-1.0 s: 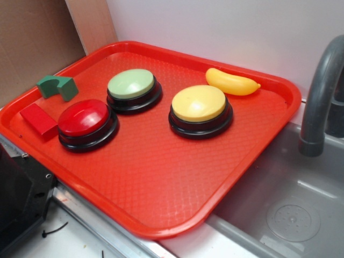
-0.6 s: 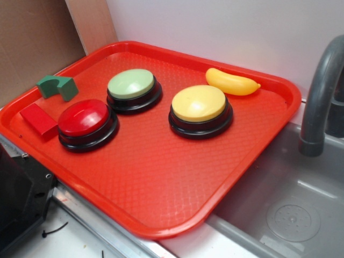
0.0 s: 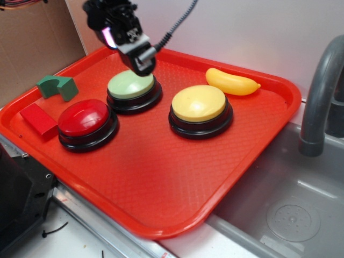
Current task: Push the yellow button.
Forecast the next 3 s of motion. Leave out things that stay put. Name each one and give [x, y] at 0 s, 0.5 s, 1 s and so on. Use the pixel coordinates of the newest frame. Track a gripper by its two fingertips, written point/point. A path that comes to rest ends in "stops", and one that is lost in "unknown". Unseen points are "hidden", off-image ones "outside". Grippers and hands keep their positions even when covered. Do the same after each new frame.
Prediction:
robot's right gripper: [126, 47]/[150, 66] [166, 76]/[183, 96] [190, 87]/[206, 110] [179, 87]/[195, 110] [159, 53]/[176, 74] [141, 45]/[157, 65] [127, 33]/[145, 52]

